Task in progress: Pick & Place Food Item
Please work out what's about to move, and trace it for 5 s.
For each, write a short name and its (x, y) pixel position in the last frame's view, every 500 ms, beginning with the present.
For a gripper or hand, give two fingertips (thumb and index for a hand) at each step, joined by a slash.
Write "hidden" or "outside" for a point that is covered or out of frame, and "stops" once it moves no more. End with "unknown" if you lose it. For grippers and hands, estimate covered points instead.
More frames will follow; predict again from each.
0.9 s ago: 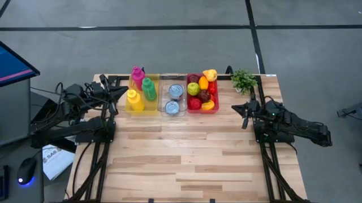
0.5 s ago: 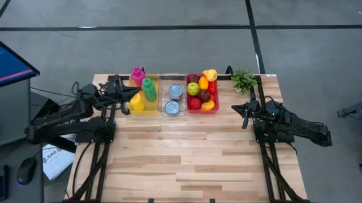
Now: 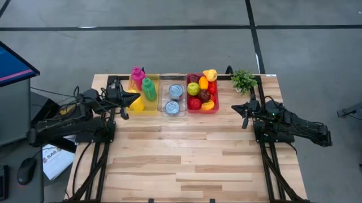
robot's left gripper: (141, 94)/(141, 94) (131, 96)/(131, 96) (126, 98)/(126, 98) (131, 100)/(131, 101) (139, 104)/(139, 104) stops

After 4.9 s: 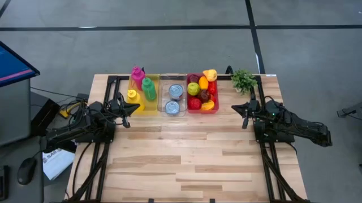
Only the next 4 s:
human hand: outside outside outside (2, 191)/(15, 180) (8, 181)/(17, 169) (11, 175)/(20, 165) stops

